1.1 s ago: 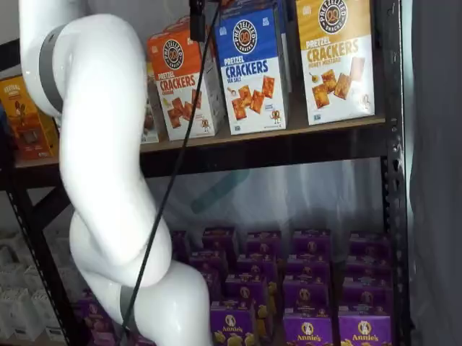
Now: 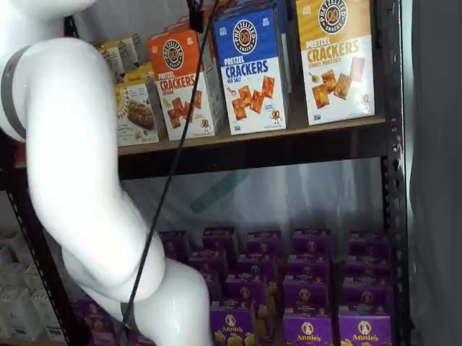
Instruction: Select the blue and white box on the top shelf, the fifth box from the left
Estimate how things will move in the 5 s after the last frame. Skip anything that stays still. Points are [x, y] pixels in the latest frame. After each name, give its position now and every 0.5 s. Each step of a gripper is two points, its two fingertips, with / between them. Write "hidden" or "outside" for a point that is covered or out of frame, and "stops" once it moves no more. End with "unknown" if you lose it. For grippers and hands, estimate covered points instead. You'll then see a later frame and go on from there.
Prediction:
blue and white pretzel crackers box: [252, 71] [252, 71] [252, 71] [252, 71] [252, 71] [252, 71] [251, 71] [251, 71] [249, 71] [243, 77] [237, 94]
black two-finger gripper: [196, 30]/[200, 32] [211, 25]/[215, 26] [223, 24]/[227, 24] [228, 29]/[232, 29] [229, 39]/[234, 37] [231, 45]/[236, 42] [231, 48]/[236, 45] [231, 49]/[236, 46] [229, 48]/[235, 45] [223, 52]/[229, 49] [215, 67]/[223, 63]

